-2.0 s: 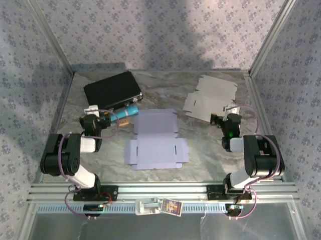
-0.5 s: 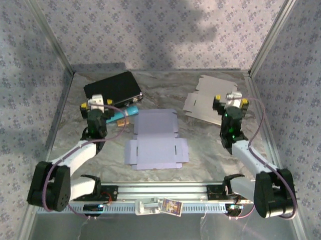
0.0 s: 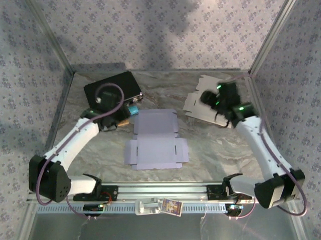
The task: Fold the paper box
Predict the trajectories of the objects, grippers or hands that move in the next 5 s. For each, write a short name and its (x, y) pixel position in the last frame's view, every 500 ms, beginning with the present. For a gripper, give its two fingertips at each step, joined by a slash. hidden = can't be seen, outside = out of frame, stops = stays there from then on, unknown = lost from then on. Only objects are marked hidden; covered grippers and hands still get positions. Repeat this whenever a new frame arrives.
lavender paper box blank: (156, 140) (160, 139) (172, 134) stops
robot's left gripper: (114, 120)/(125, 113) (130, 153)/(141, 149) (151, 148)/(161, 144) (146, 138)/(155, 134) (147, 138)/(156, 135) (148, 141)/(157, 138) (147, 141)/(157, 139) (146, 142)/(155, 140) (145, 134)/(154, 132) (146, 138)/(155, 136) (146, 138)/(156, 137)
robot's right gripper: (206, 97)/(217, 103) (184, 146)/(196, 151) (196, 145)/(204, 155) (200, 143)/(204, 152) (202, 142)/(205, 150) (202, 142)/(204, 148) (205, 142)/(205, 143) (205, 142)/(206, 145) (204, 142)/(205, 147) (202, 140)/(203, 144) (203, 135)/(204, 138)

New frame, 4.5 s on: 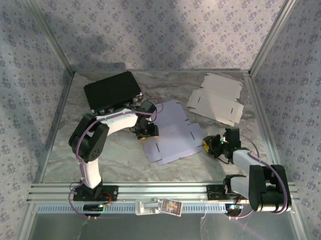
lavender paper box blank: (172, 134) (172, 133) (171, 133) (170, 131) (169, 129) (168, 127) (169, 123) (169, 117) (168, 113) (167, 113) (168, 109)
robot's left gripper: (146, 138)/(155, 136) (146, 138)/(156, 136) (146, 138)/(155, 137) (146, 138)/(156, 137) (146, 138)/(156, 137) (146, 138)/(156, 137) (145, 137)/(157, 135) (136, 123)/(150, 116) (146, 132)/(151, 117) (151, 133)/(154, 117) (153, 128)/(153, 113)
robot's right gripper: (202, 141)/(204, 145) (203, 135)/(204, 139) (202, 135)/(203, 139) (201, 134)/(203, 139) (199, 127)/(200, 130) (196, 124)/(197, 126) (197, 123)/(197, 123) (200, 115)/(200, 115) (199, 109)/(199, 110) (199, 111)/(199, 112) (200, 108)/(200, 108)

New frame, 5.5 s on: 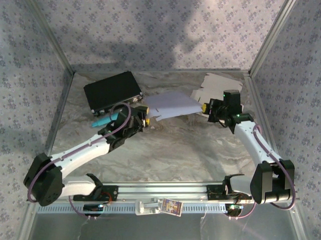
lavender paper box blank: (171, 105) (174, 103) (167, 94) (165, 93) (166, 93) (169, 93) (175, 90) (181, 86) (180, 108) (181, 123) (182, 128)
robot's left gripper: (148, 116)/(148, 109) (147, 106)/(147, 106) (148, 94)/(148, 94) (148, 94)/(148, 94) (148, 94)/(148, 94) (149, 94)/(149, 94) (149, 95)/(149, 94) (120, 101)/(121, 84) (118, 119)/(124, 103) (127, 119)/(136, 106) (151, 114)/(165, 117)
robot's right gripper: (203, 107)/(203, 108) (205, 100)/(204, 106) (196, 110)/(196, 124) (184, 103)/(181, 115) (186, 97)/(183, 103) (182, 98)/(181, 101) (183, 96)/(183, 97) (194, 83)/(194, 84) (195, 96)/(195, 96) (179, 103)/(179, 103) (178, 108)/(178, 109)

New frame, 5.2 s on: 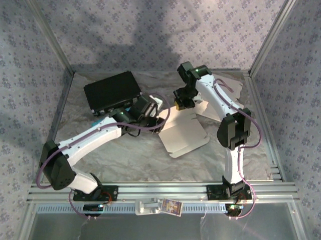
lavender paper box blank: (182, 128) (181, 127) (180, 126) (181, 126) (181, 126) (180, 125) (182, 127) (177, 124) (171, 122) (168, 122) (168, 121)
robot's left gripper: (148, 116)/(161, 122) (153, 117)/(157, 120) (156, 121)/(156, 121) (157, 120)/(157, 120) (157, 120)/(157, 120) (156, 120)/(156, 120) (153, 117)/(157, 120) (133, 111)/(140, 110) (120, 128)/(125, 126) (121, 137)/(125, 136) (134, 132)/(139, 133)
robot's right gripper: (178, 108)/(178, 109) (177, 108)/(178, 108) (179, 103)/(181, 107) (179, 105)/(180, 107) (179, 103)/(180, 104) (179, 103)/(179, 105) (179, 105)/(179, 105) (178, 105)/(178, 105) (161, 101)/(161, 101) (154, 106)/(154, 106) (153, 106)/(153, 106)

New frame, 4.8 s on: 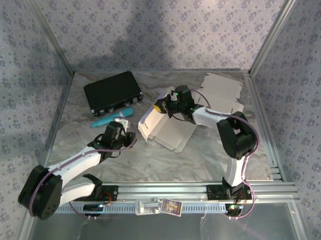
robot's left gripper: (131, 135)/(135, 135) (139, 131)/(143, 132) (142, 128)/(146, 130) (141, 127)/(146, 128) (142, 128)/(148, 129) (142, 128)/(148, 129) (143, 128)/(149, 129) (144, 127)/(150, 128) (144, 125)/(150, 126) (147, 124)/(147, 124) (145, 123)/(145, 123)

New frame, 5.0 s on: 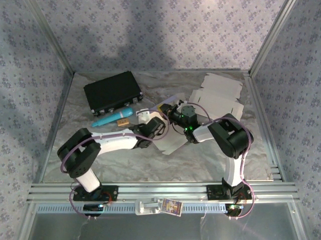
lavender paper box blank: (167, 124) (164, 125) (160, 127) (159, 129) (160, 130) (162, 124) (165, 114) (167, 107) stops
robot's left gripper: (145, 123)/(145, 123) (140, 122)/(140, 122) (136, 117)/(136, 117) (139, 117)/(140, 117) (140, 116)/(141, 116) (139, 117)/(139, 117) (143, 106)/(143, 106) (148, 102)/(148, 102) (149, 104)/(149, 104) stops
robot's right gripper: (158, 107)/(158, 107) (164, 104)/(165, 112) (185, 92)/(191, 101) (180, 99)/(187, 106) (172, 103)/(179, 109) (184, 96)/(191, 103) (212, 84)/(216, 88) (200, 85)/(203, 88) (191, 87)/(194, 89) (187, 90)/(191, 90) (181, 92)/(186, 92)

